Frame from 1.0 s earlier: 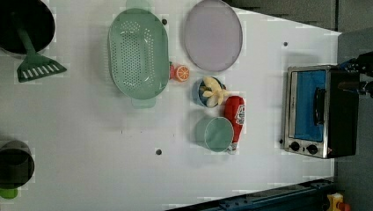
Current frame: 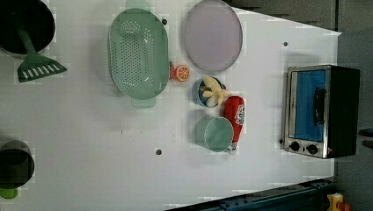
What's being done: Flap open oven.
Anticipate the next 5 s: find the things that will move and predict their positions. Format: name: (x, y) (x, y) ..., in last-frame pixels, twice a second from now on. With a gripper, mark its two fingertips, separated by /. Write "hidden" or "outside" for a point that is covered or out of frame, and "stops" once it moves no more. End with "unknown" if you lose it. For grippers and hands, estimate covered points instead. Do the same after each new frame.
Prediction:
blue oven door with black handle: (309, 105) (309, 105) (309, 105) (309, 105) (309, 105) (309, 105) (306, 105) (301, 105) (296, 105) (288, 105) (278, 104)
robot gripper: (362, 143)/(358, 132) (333, 139)/(339, 132) (334, 121)/(341, 118) (333, 112)/(341, 111) (327, 109)/(335, 109) (319, 108)/(327, 109) (309, 108)/(317, 108) (299, 107)/(306, 107) (289, 106)/(295, 106) (275, 106)/(281, 107) (260, 108)/(266, 108)

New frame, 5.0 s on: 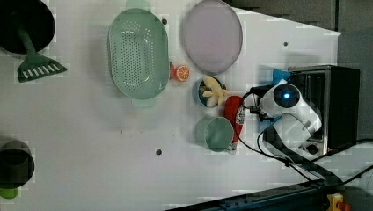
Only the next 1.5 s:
robot gripper: (261, 108)/(266, 108) (258, 104)/(267, 105) (265, 93)/(273, 95) (277, 83)/(284, 87)

